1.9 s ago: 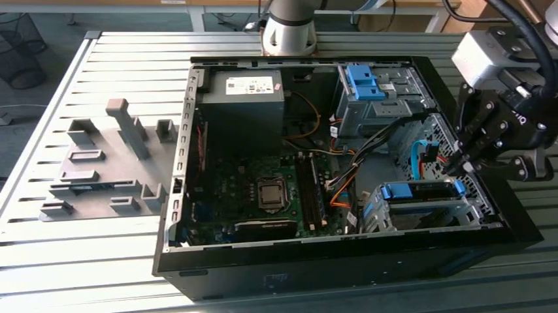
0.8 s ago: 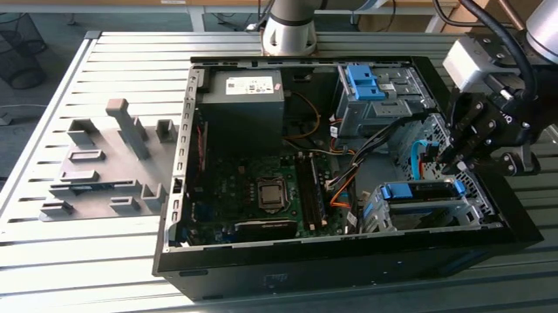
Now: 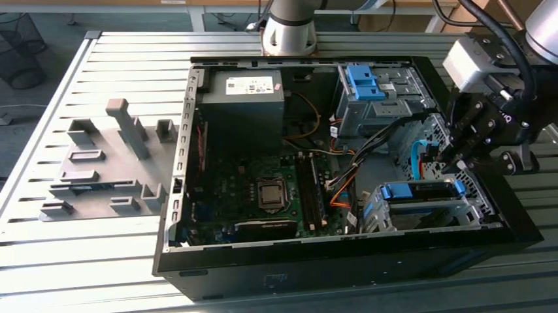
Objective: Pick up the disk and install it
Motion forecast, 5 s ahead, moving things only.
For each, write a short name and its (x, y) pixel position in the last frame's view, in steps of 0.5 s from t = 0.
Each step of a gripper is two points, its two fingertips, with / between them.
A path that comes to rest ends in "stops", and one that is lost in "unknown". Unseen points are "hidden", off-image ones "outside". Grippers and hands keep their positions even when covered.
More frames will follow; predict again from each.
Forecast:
gripper: (446, 159)/(451, 168) (449, 158)/(453, 167) (449, 159)/(453, 168) (449, 161)/(452, 167) (442, 163)/(444, 167) (438, 166)/(439, 170) (440, 169)/(442, 173) stops

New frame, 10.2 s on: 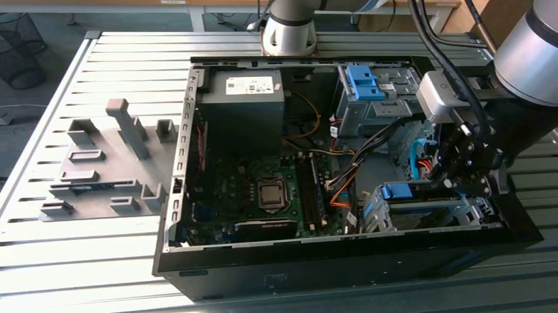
gripper: (438, 178)/(440, 182) (440, 172)/(444, 180) (442, 175)/(443, 177) (442, 175)/(443, 176) (442, 175)/(443, 176) (442, 175)/(442, 176) (442, 174)/(443, 175) (447, 168)/(447, 168) (445, 167)/(445, 167) (437, 166)/(438, 166) (441, 158)/(441, 158)

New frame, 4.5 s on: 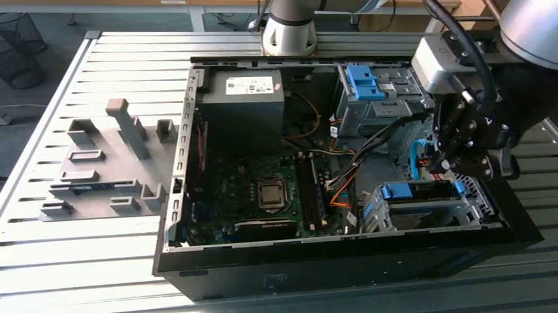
gripper: (437, 166)/(438, 166) (441, 158)/(441, 158) (441, 151)/(441, 152) (440, 144)/(441, 145) (437, 139)/(437, 140) (435, 140)/(435, 140) (430, 135)/(435, 144) (428, 136)/(432, 145) (427, 141)/(431, 149) (427, 145)/(431, 154) (428, 148)/(430, 152)

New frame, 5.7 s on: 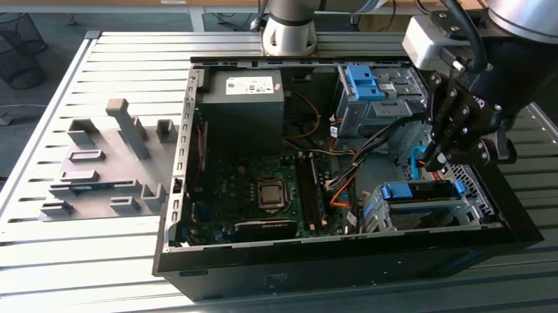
gripper: (431, 159)/(433, 163) (430, 159)/(432, 162) (428, 160)/(430, 164) (427, 165)/(429, 169) (427, 168)/(429, 172) (428, 170)/(430, 174) (428, 173)/(430, 177) stops

